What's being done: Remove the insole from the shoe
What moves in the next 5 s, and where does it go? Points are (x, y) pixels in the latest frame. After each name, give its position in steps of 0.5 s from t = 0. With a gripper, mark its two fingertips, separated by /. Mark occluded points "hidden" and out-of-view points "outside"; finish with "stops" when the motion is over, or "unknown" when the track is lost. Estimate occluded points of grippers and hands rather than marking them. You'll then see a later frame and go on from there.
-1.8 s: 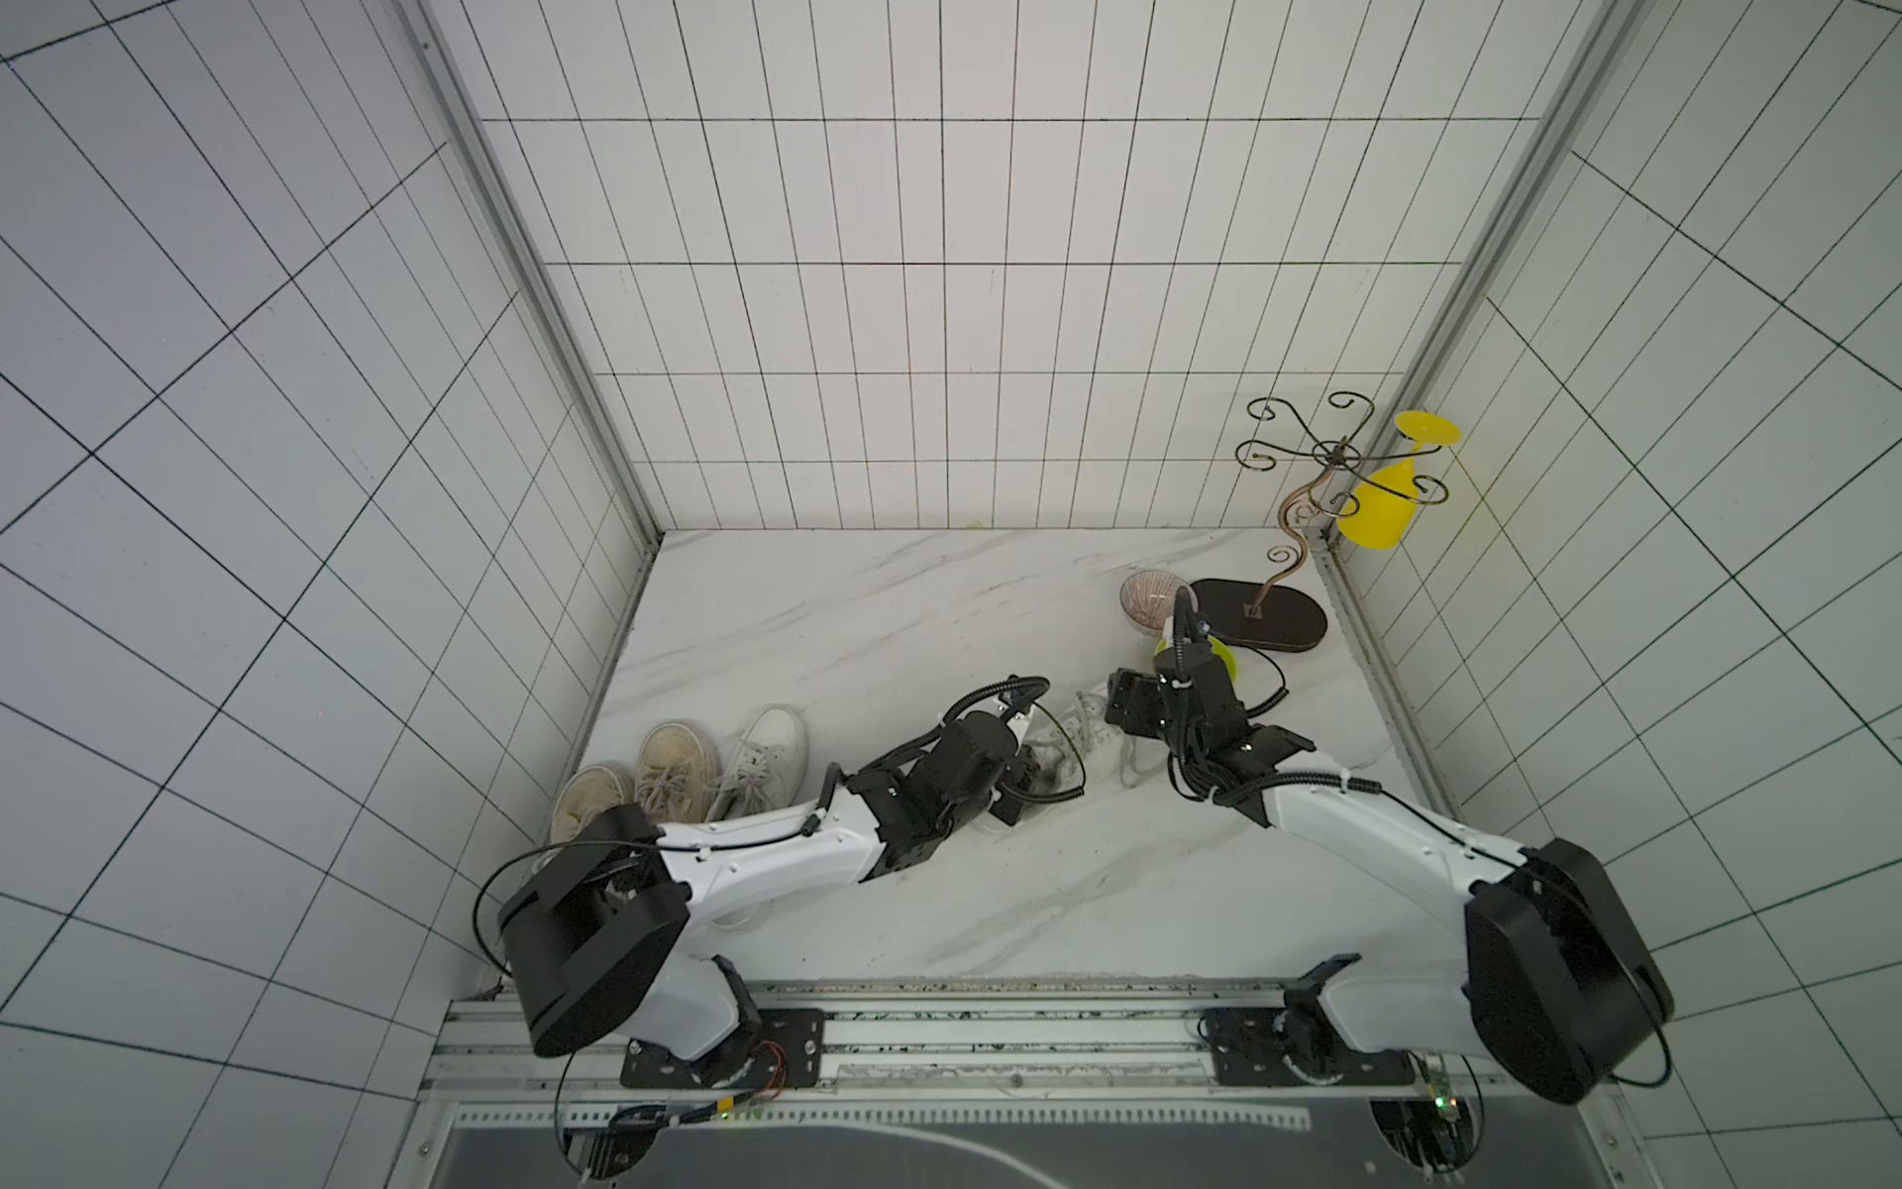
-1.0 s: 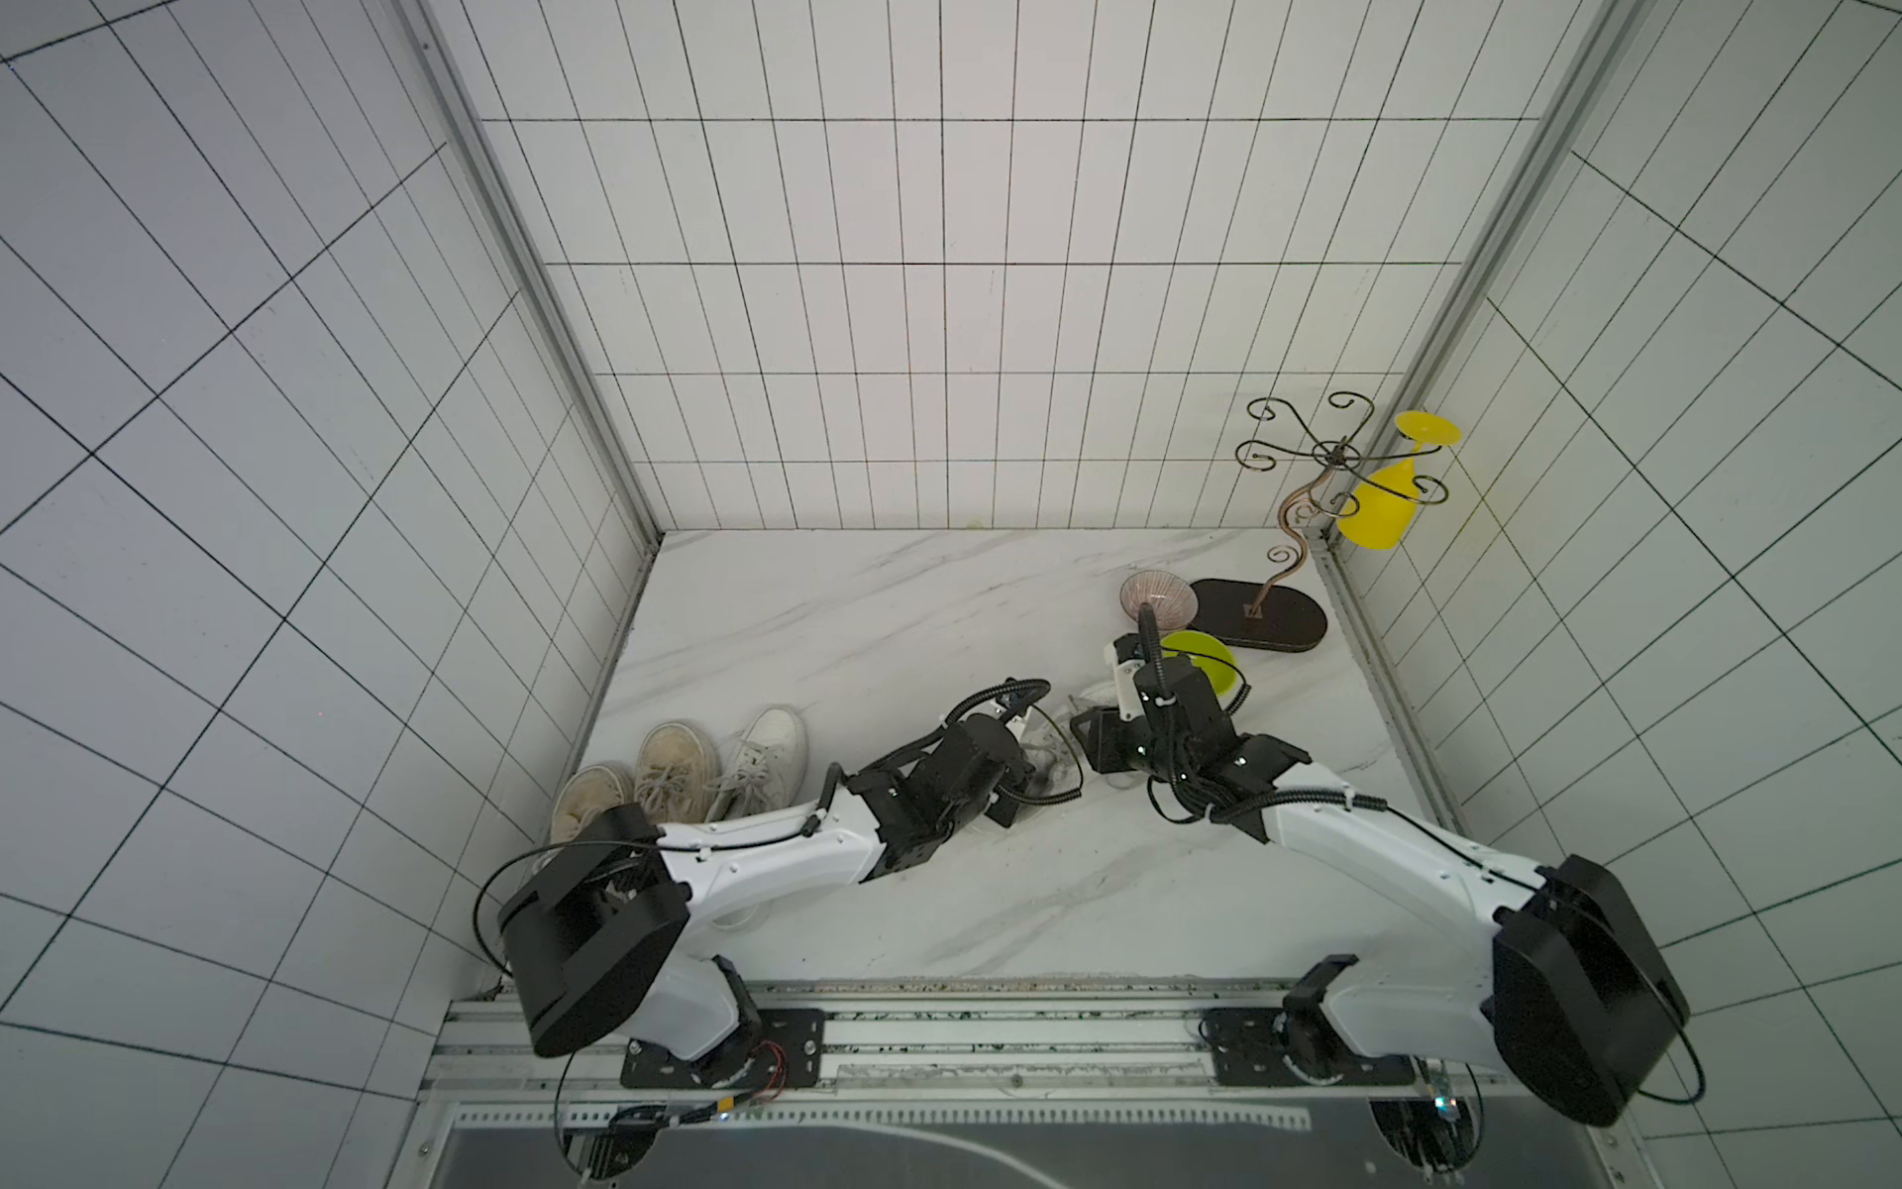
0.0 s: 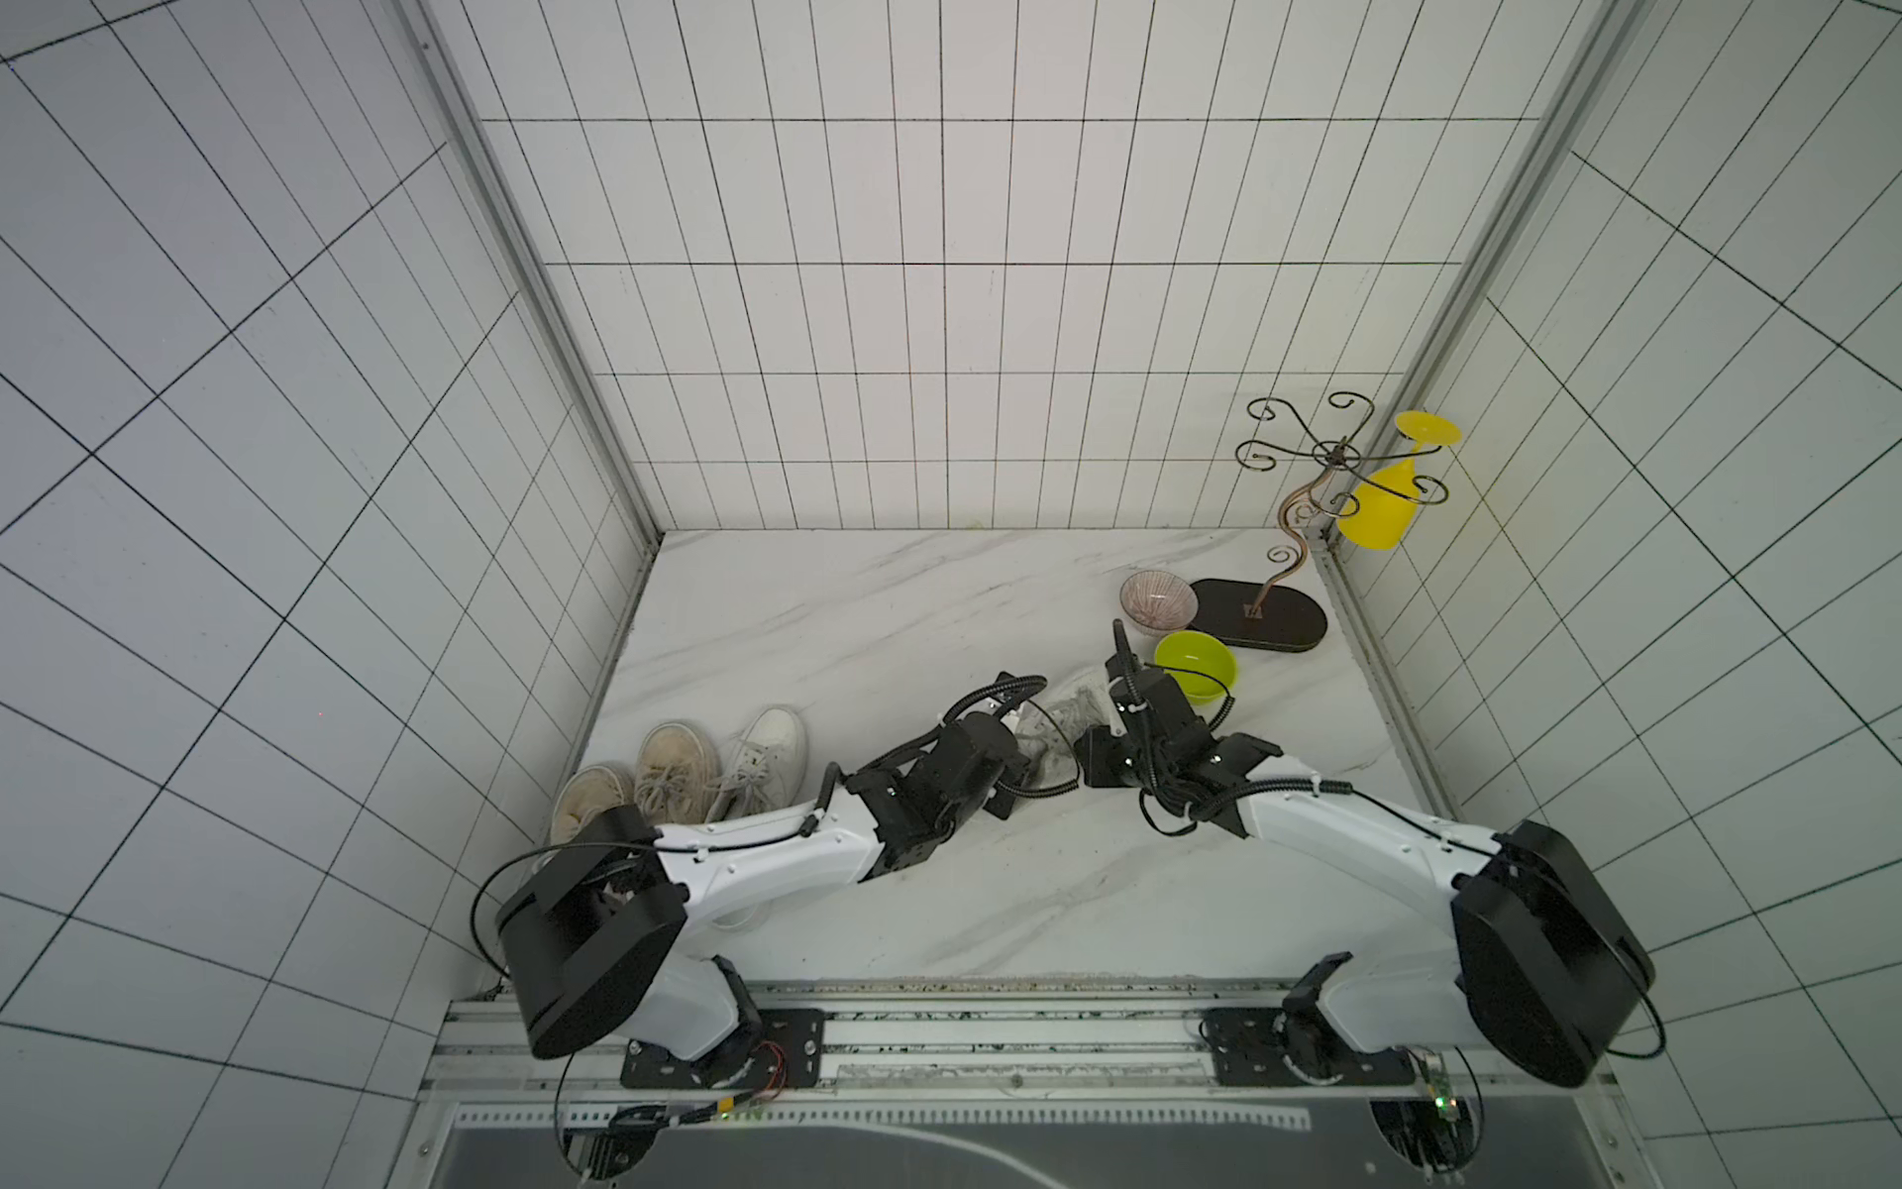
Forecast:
white sneaker: (1061, 728) (1048, 721) (1018, 700) (987, 684) (994, 706) (1001, 728) stops
robot's left gripper: (1009, 741)/(1012, 742) (994, 747)/(997, 749) (987, 731)/(991, 732) (907, 696)/(910, 696) (943, 727)/(947, 727) (965, 747)/(980, 744) (945, 726)/(988, 721) (960, 730)/(997, 732) (977, 726)/(992, 727) (983, 720)/(986, 720) (993, 735)/(995, 735)
robot's right gripper: (1073, 749)/(1089, 749) (1064, 754)/(1087, 756) (1110, 735)/(1135, 740) (1192, 690)/(1241, 710) (1107, 683)/(1158, 688) (1012, 744)/(1057, 738) (1011, 755)/(1052, 749) (1013, 757)/(1050, 752) (1019, 736)/(1055, 733) (1053, 713)/(1061, 714) (1037, 736)/(1071, 731)

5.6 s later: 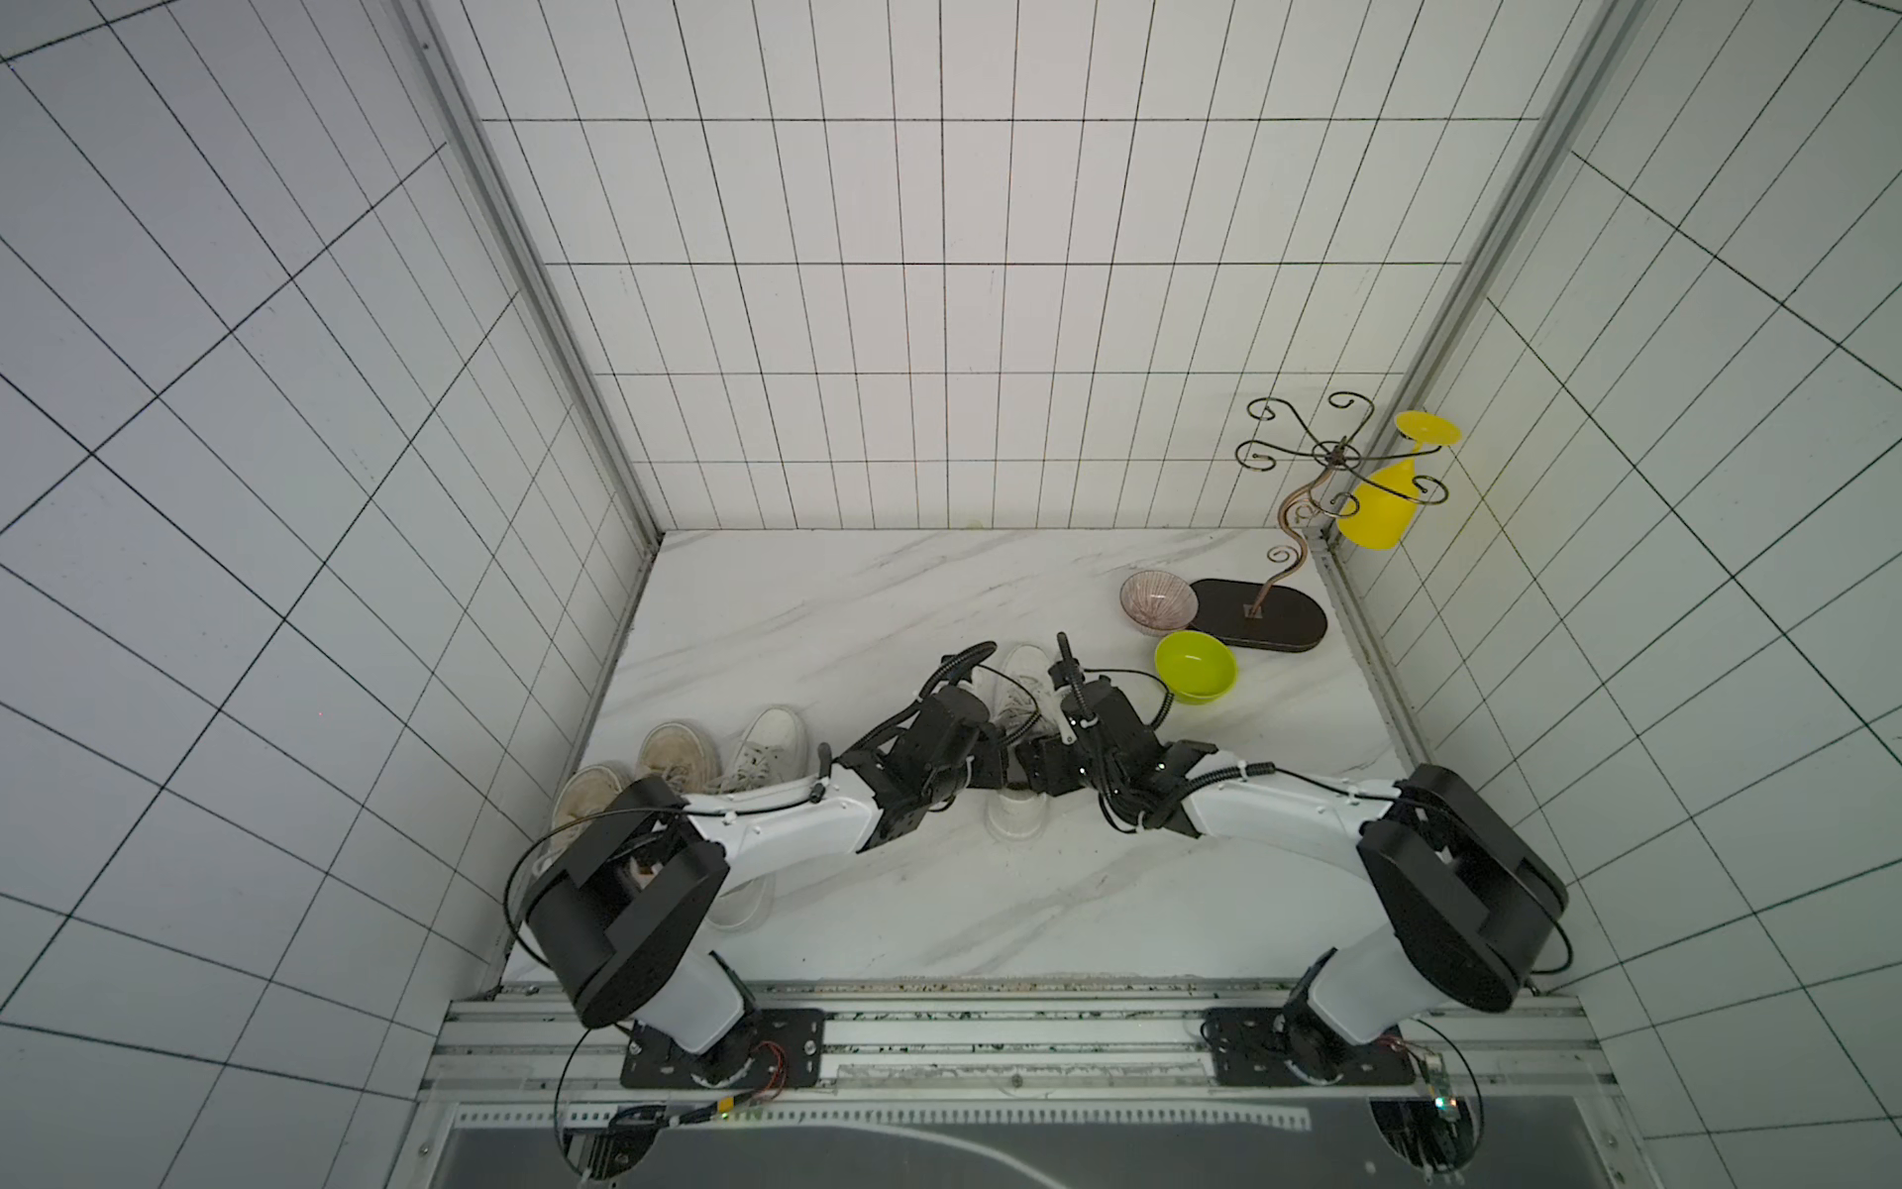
robot's right gripper: (1019, 754)/(1067, 740) (1035, 713)/(1067, 706) (1034, 736)/(1061, 729) (1023, 769)/(1044, 763) (1013, 775)/(1036, 769) (998, 769)/(1034, 761) (984, 751)/(1015, 744) (989, 740)/(994, 739) (997, 745)/(1001, 744) (1017, 734)/(1020, 734) (1025, 736)/(1028, 736)

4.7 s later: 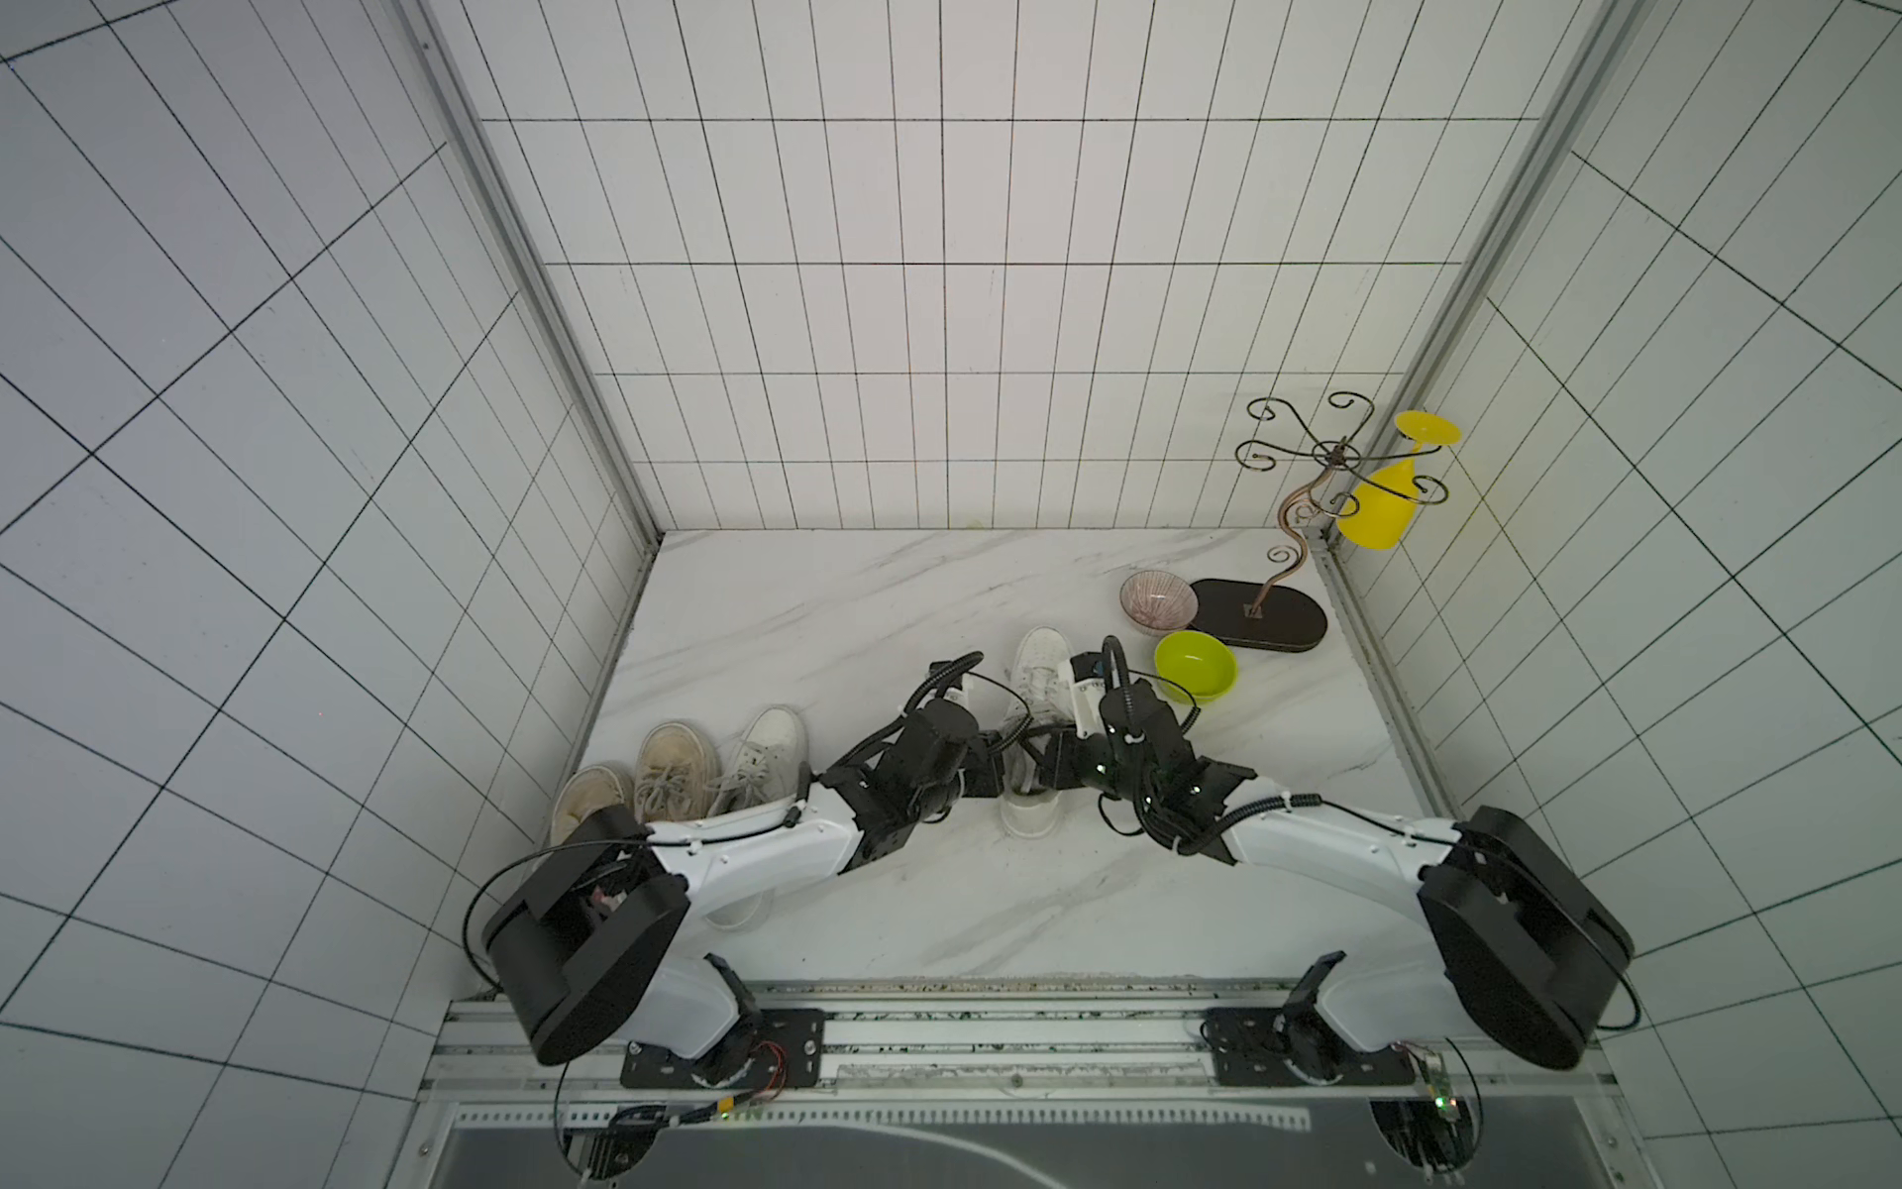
white sneaker: (1034, 731) (1054, 731) (1064, 737) (1057, 744) (1047, 740) (1034, 740) (1023, 731) (1011, 722) (1002, 692) (995, 631) (994, 583)
white insole: (1031, 752) (1043, 754) (1051, 760) (1047, 767) (1039, 766) (1028, 764) (1019, 757) (1010, 750) (1024, 740) (1074, 725) (1124, 729)
robot's left gripper: (993, 742)/(994, 742) (1005, 740)/(1007, 740) (1016, 750)/(1017, 750) (1009, 759)/(1032, 763) (1024, 763)/(1026, 763) (1009, 761)/(1011, 761) (1006, 761)/(1009, 761) (993, 744)/(996, 744) (938, 728)/(941, 727) (928, 660)/(930, 659) (981, 588)/(983, 588)
robot's right gripper: (1021, 736)/(1024, 736) (1033, 737)/(1035, 737) (1042, 750)/(1045, 750) (1033, 749)/(1036, 749) (1025, 748)/(1027, 748) (1002, 765)/(1013, 763) (1008, 767)/(1011, 767) (1006, 754)/(1008, 754) (1010, 741)/(1012, 740) (1073, 724)/(1075, 723) (1115, 774)/(1118, 774)

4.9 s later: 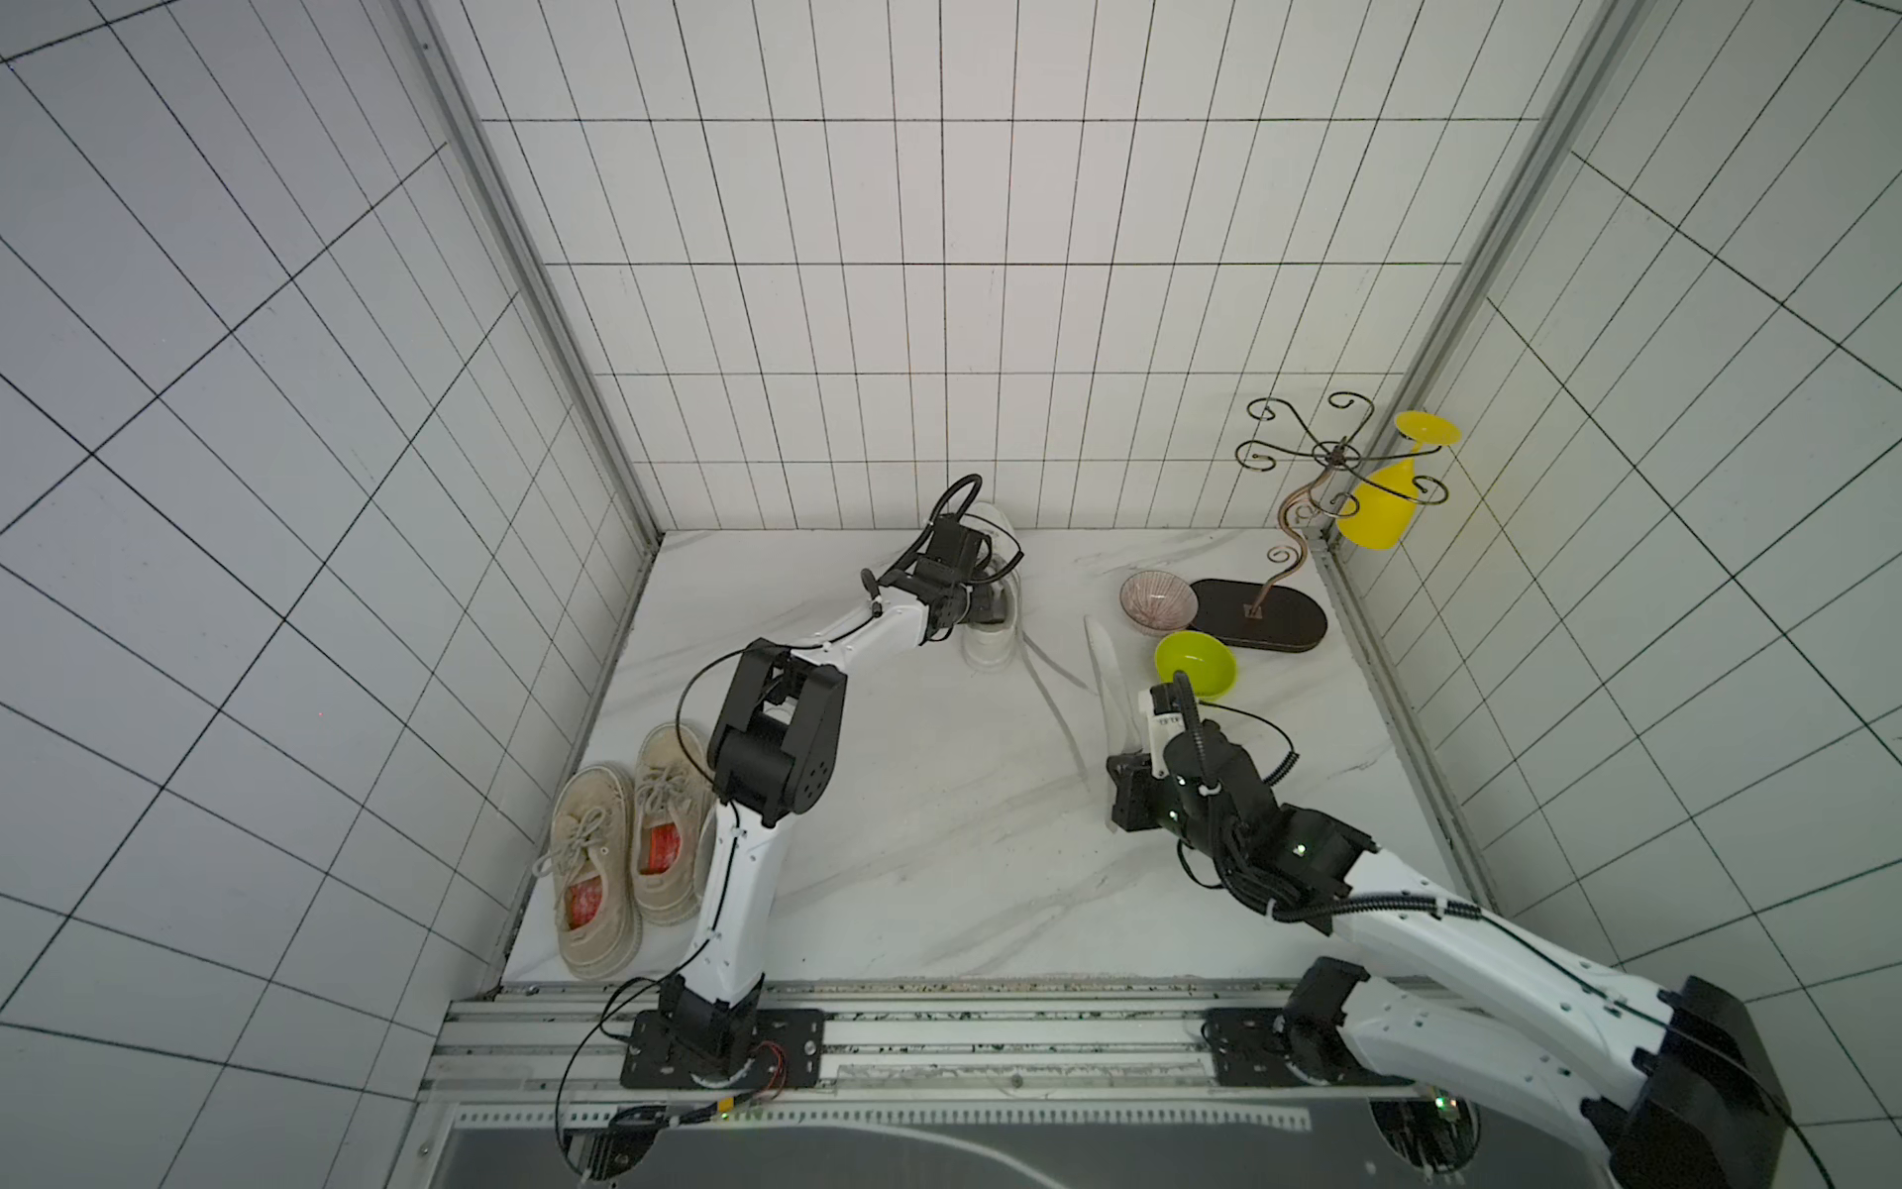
white sneaker: (755, 809) (755, 809) (755, 809) (755, 809) (767, 802) (789, 791) (833, 779) (946, 767) (960, 770) stops
white insole: (1114, 713) (1162, 791) stops
robot's left gripper: (970, 597)/(973, 597) (990, 579)/(1004, 578) (973, 573)/(1008, 570) (832, 661)/(890, 650) (726, 777)/(799, 750) (744, 845)/(799, 818) (851, 789)/(865, 786) (975, 786)/(1003, 783) (885, 764)/(931, 759) (900, 791)/(948, 793) (945, 776)/(959, 779)
robot's right gripper: (1109, 762)/(1111, 762) (1145, 818)/(1148, 818) (1131, 816)/(1176, 816) (1110, 766)/(1172, 765) (1089, 758)/(1146, 757) (1090, 750)/(1146, 749) (1095, 758)/(1149, 757) (1101, 759)/(1156, 759) (1075, 783)/(1124, 777) (1060, 782)/(1104, 778) (1051, 779)/(1089, 772)

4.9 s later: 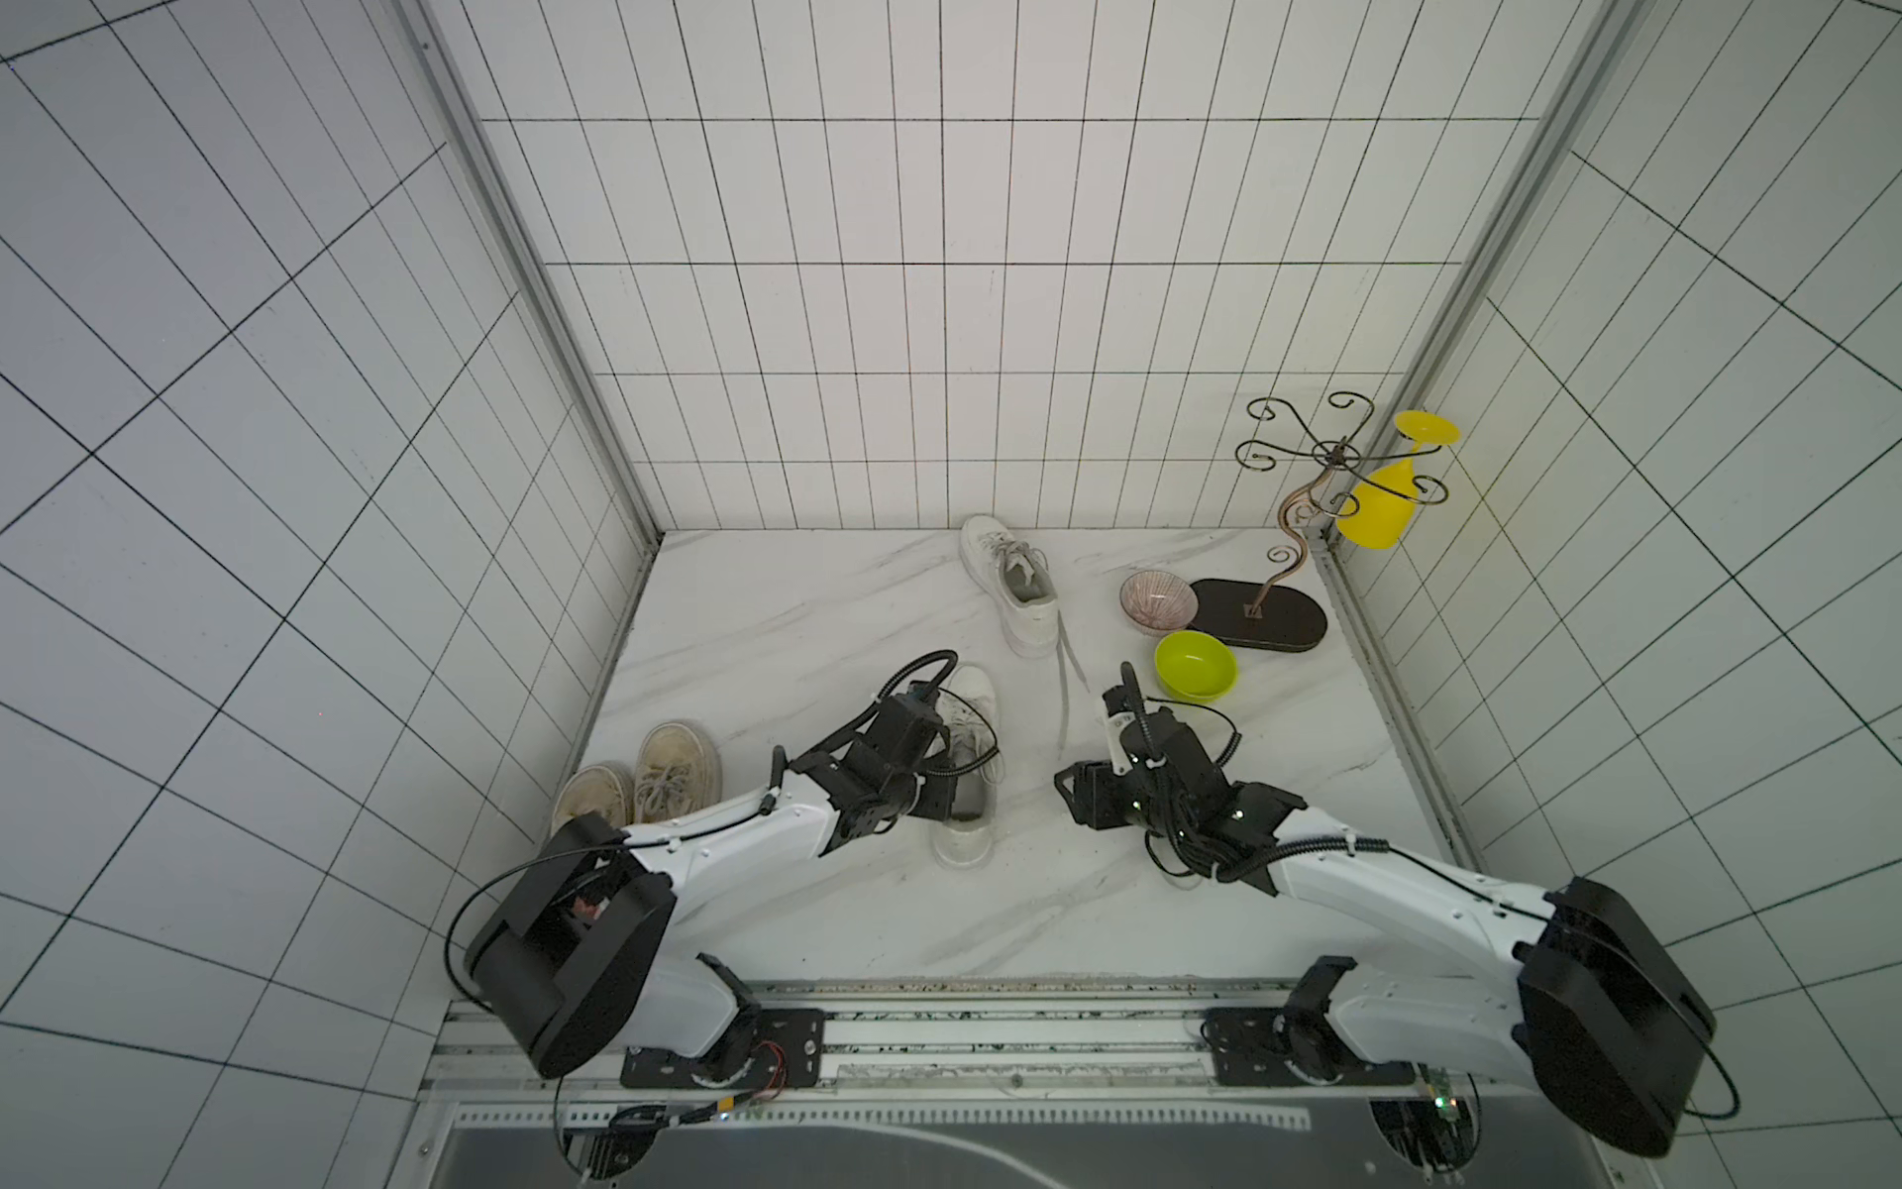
white sneaker: (963, 764) (1013, 797) (1013, 797) (1013, 797) (1013, 797) (1009, 795) (1003, 786) stops
robot's left gripper: (935, 779)/(956, 783) (986, 793)/(990, 795) (984, 793)/(988, 795) (986, 794)/(989, 796) (989, 796)/(991, 798) (986, 795)/(990, 797) (965, 785)/(969, 786) stops
robot's right gripper: (1055, 782)/(1093, 776) (1054, 767)/(1088, 754) (1050, 799)/(1076, 786) (1047, 813)/(1073, 793) (1031, 809)/(1055, 787) (1041, 794)/(1043, 792) (1074, 762)/(1077, 761) (1143, 720)/(1146, 720) (1078, 678)/(1081, 678) (1051, 689)/(1095, 676) (1019, 811)/(1042, 792)

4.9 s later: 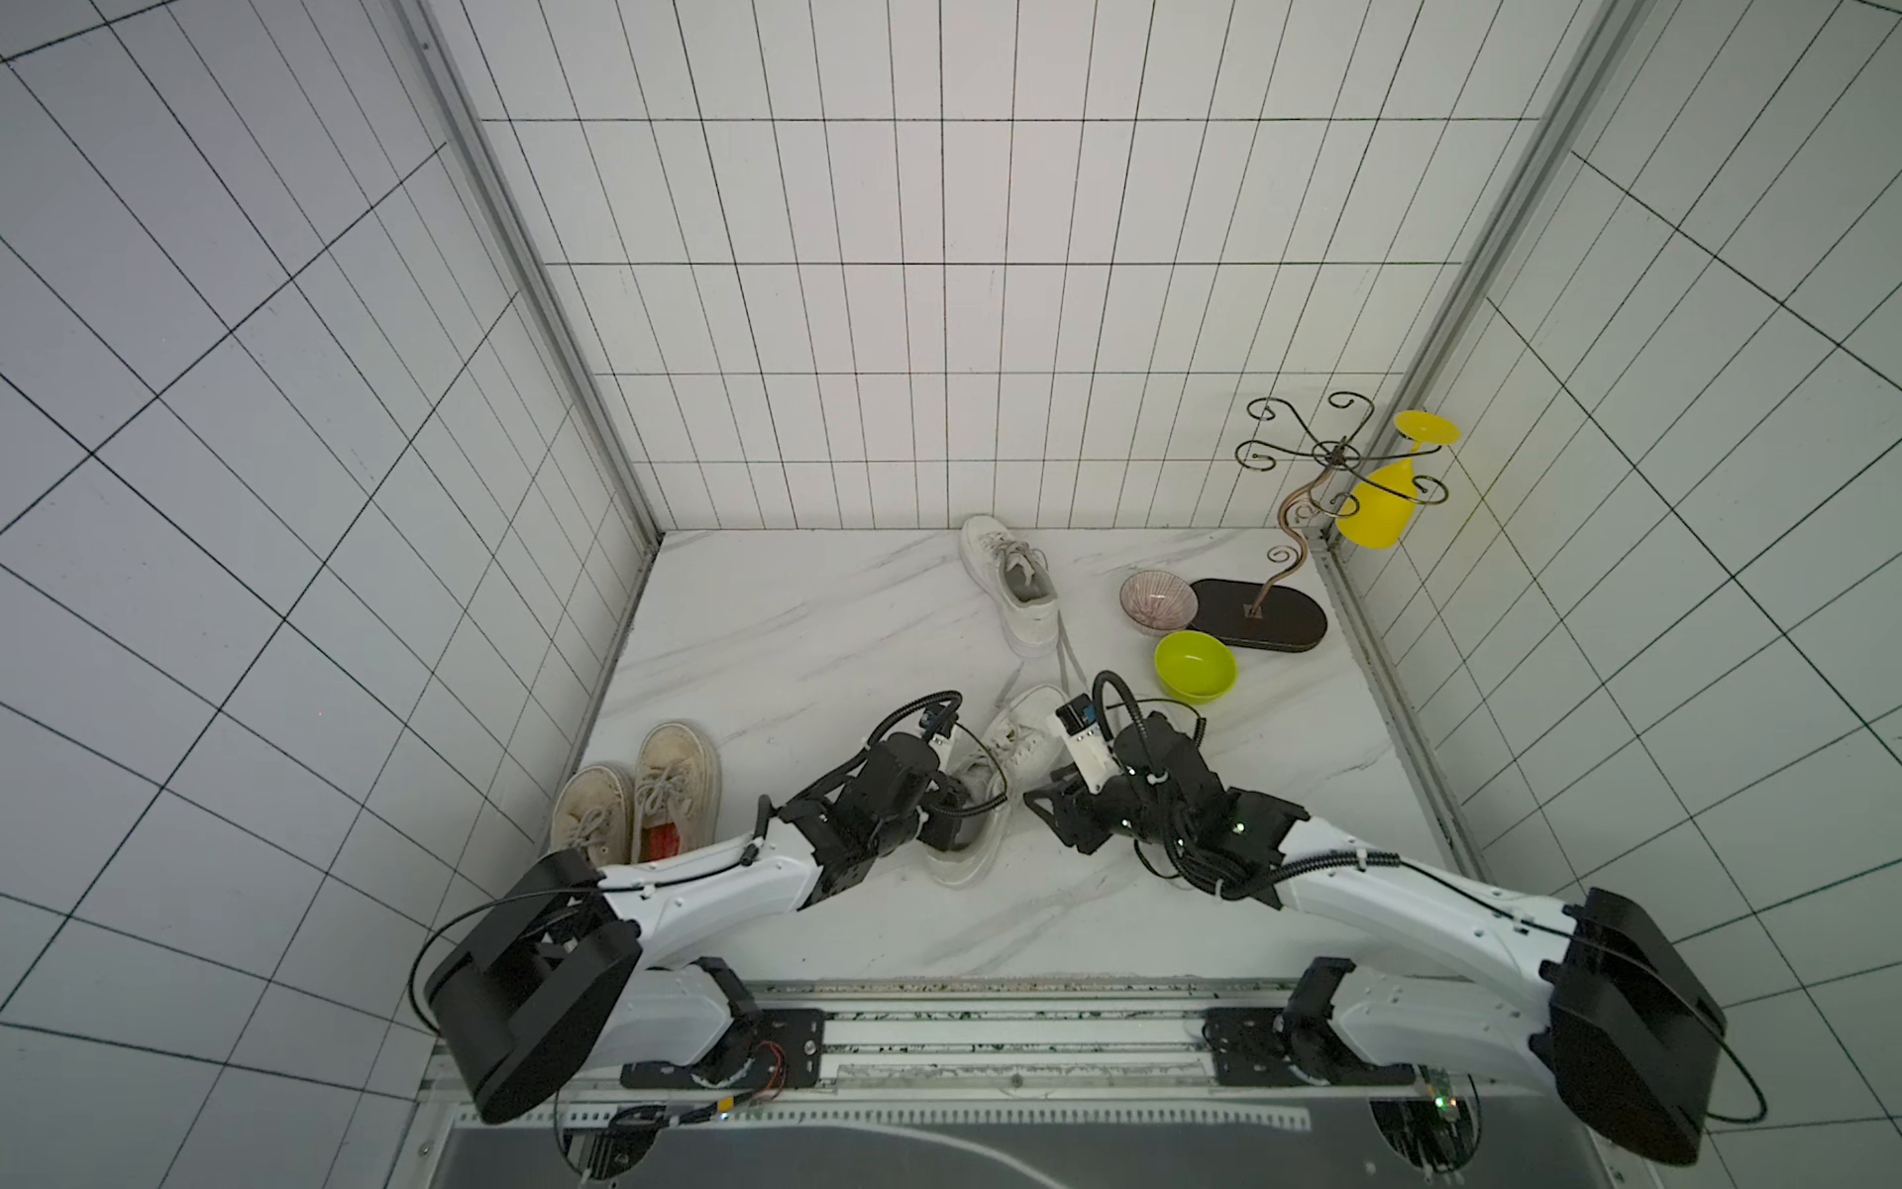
robot's right gripper: (1026, 795)/(1052, 776) (1006, 825)/(1020, 812) (1003, 827)/(1019, 814) (1006, 822)/(1013, 816) (1024, 786)/(1026, 785) (1081, 735)/(1084, 735) (1167, 704)/(1170, 704) (1184, 703)/(1187, 703) (1057, 744)/(1108, 727) (1003, 765)/(1047, 742) (992, 752)/(1029, 733)

